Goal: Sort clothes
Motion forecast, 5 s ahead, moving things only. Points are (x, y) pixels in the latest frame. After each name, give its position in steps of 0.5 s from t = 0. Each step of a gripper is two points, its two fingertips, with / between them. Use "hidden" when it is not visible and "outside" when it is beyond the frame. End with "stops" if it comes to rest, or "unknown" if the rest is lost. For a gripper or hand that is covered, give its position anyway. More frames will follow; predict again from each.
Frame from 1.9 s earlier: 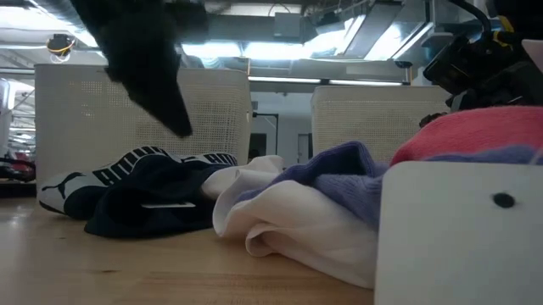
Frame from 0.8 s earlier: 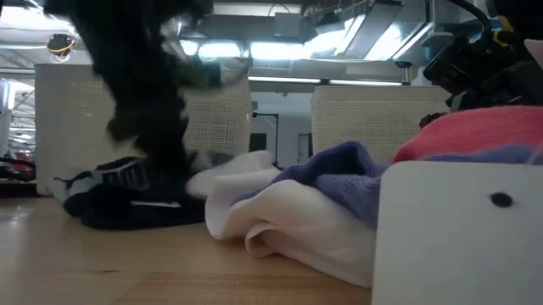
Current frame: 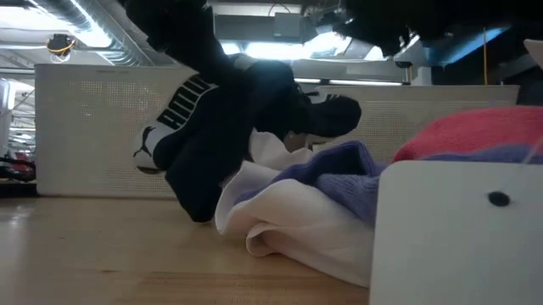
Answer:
black Puma underwear: (238, 127) (243, 122) (249, 116) (256, 111) (287, 68) (329, 35) (349, 59) (351, 92) (350, 106) hidden hidden
robot's left gripper: (240, 85)/(240, 85) (243, 83)/(243, 83) (252, 64)/(252, 64) (253, 64)/(253, 64) (215, 27)/(212, 19) (191, 64)/(190, 60) (194, 76)/(192, 76) (201, 65)/(196, 66) (203, 60)/(199, 58) (222, 63)/(221, 58) (232, 80)/(230, 71)
robot's right gripper: (333, 13)/(324, 32) (267, 39)/(269, 41) (240, 75)/(246, 70) (247, 81)/(248, 80) (264, 38)/(265, 38) outside (333, 37)/(336, 36) (339, 67)/(343, 66) (351, 68)/(367, 64) (358, 10)/(363, 28) (342, 35)/(335, 51)

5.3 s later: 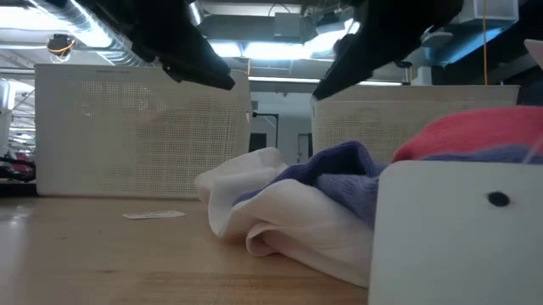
pale pink garment: (289, 217) (289, 219) (283, 217) (273, 202) (266, 136) (257, 49) (236, 41) (224, 36) hidden hidden hidden
purple sock with tag: (451, 199) (451, 199) (428, 202) (361, 212) (295, 203) (287, 210) stops
purple sock: (329, 181) (329, 181) (324, 180) (316, 180) (280, 163) hidden hidden hidden hidden hidden hidden
coral pink sock with tag: (484, 152) (484, 152) (480, 156) (467, 213) (380, 215) (375, 213) stops
robot's left gripper: (232, 83)/(228, 75) (226, 91)/(222, 84) (226, 91)/(221, 85) (226, 91)/(221, 84) (218, 76)/(214, 70) (191, 44)/(190, 38) (183, 56)/(183, 53) (182, 58)/(181, 56) stops
robot's right gripper: (318, 78)/(308, 89) (280, 145)/(270, 145) (274, 169)/(270, 165) (287, 182)/(287, 182) (276, 86)/(276, 86) outside outside (220, 17)/(221, 17) (216, 65)/(221, 64) (221, 39)/(229, 38) (276, 22)/(266, 34)

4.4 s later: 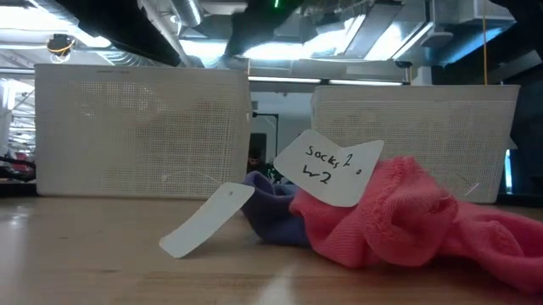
purple sock with tag: (285, 211) (285, 211) (285, 211) (285, 211) (284, 211) (283, 212) (275, 212) (260, 211) (244, 209) stops
purple sock: hidden hidden hidden hidden hidden hidden hidden hidden (288, 144) (249, 47) (222, 41)
coral pink sock with tag: (375, 213) (375, 213) (375, 213) (375, 213) (375, 213) (375, 213) (365, 212) (340, 207) (316, 202) (308, 199) (308, 199)
coral pink sock: (485, 240) (485, 240) (485, 240) (485, 240) (485, 240) (485, 240) (483, 239) (476, 237) (470, 236) stops
robot's right gripper: (218, 52)/(227, 48) (261, 17)/(257, 26) (308, 115)/(286, 117) (297, 167)/(278, 163) (292, 179)/(286, 177) (277, 164)/(277, 164) (255, 173)/(253, 169) (257, 191)/(257, 190) (249, 109)/(249, 109) outside outside

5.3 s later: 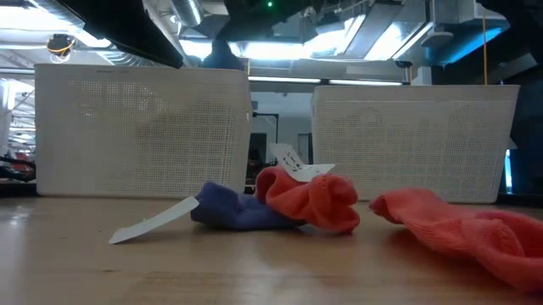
purple sock with tag: (243, 209) (243, 209) (243, 209) (243, 209) (270, 209) (294, 208) (298, 207) (282, 170) (254, 110) (227, 49) (217, 39)
coral pink sock with tag: (308, 199) (308, 199) (308, 199) (308, 199) (337, 196) (364, 196) (365, 198) (354, 199) (339, 201) (323, 203) (317, 204)
coral pink sock: (470, 236) (470, 236) (470, 236) (470, 236) (475, 235) (485, 235) stops
robot's right gripper: (211, 27)/(213, 27) (212, 19)/(222, 26) (242, 18)/(240, 32) (253, 109)/(240, 117) (243, 149)/(237, 154) (298, 158)/(287, 159) (289, 200)/(276, 197) (277, 186)/(276, 186) (256, 66)/(255, 67) outside outside

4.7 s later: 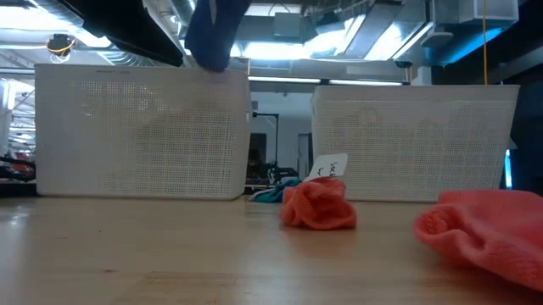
purple sock with tag: (216, 25) (218, 47) (220, 69) hidden hidden hidden hidden hidden hidden hidden hidden
coral pink sock with tag: (317, 204) (317, 204) (317, 204) (317, 204) (317, 204) (314, 204) (307, 203) (302, 198) (276, 161) (228, 47) (206, 27)
robot's right gripper: outside (236, 1)/(237, 1) (223, 48)/(226, 49) (228, 39)/(239, 41) (285, 9)/(282, 24) (315, 110)/(303, 116) (314, 202)/(301, 194) (307, 203)/(306, 203) (281, 147)/(280, 146) (231, 31)/(231, 30) (209, 12)/(210, 12)

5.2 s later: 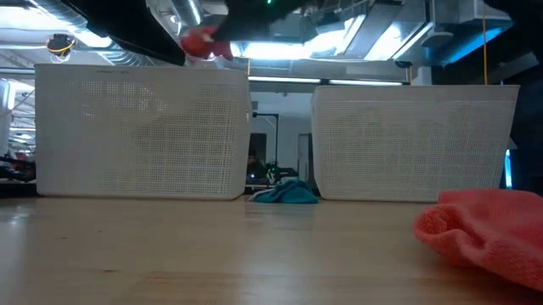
coral pink sock: (489, 235) (489, 235) (489, 235) (489, 235) (489, 235) (489, 235) (459, 221) (388, 162) (253, 56) (236, 56) (219, 56)
robot's right gripper: (208, 27)/(209, 27) (205, 62)/(208, 62) (219, 45)/(229, 47) outside/(290, 8) (436, 99)/(395, 109) (466, 191)/(415, 186) (443, 197)/(439, 197) (379, 119)/(377, 119) (267, 28)/(266, 28) outside (222, 4)/(223, 4)

